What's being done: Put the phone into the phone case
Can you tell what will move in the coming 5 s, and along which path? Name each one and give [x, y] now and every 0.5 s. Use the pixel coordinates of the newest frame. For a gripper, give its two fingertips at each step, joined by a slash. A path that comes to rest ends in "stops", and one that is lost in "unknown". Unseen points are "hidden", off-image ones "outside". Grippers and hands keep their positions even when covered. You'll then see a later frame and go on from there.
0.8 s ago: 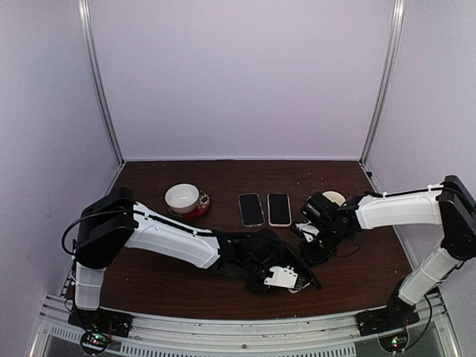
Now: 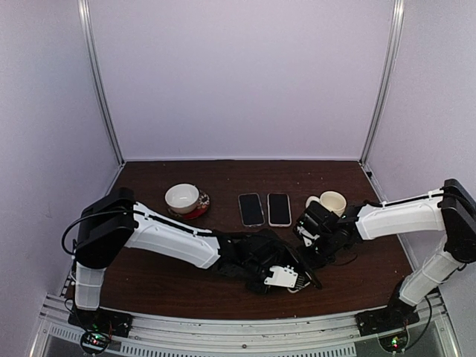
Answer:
left gripper: [303, 287]/[321, 287] [291, 275]/[299, 271] [269, 240]/[279, 217] [262, 240]/[274, 210] [248, 230]/[256, 198] [239, 223]/[247, 187] [231, 219]/[238, 183] [224, 217]/[231, 182] [211, 207]/[212, 165] [198, 211]/[202, 169] [187, 212]/[193, 170]
right gripper: [304, 264]/[309, 268] [300, 264]/[306, 268] [289, 250]/[295, 253] [285, 247]/[290, 250] [277, 250]/[283, 254] [277, 253]/[282, 257] [269, 254]/[274, 257] [265, 256]/[270, 260] [275, 251]/[280, 254] [281, 250]/[286, 253] [275, 243]/[280, 246]

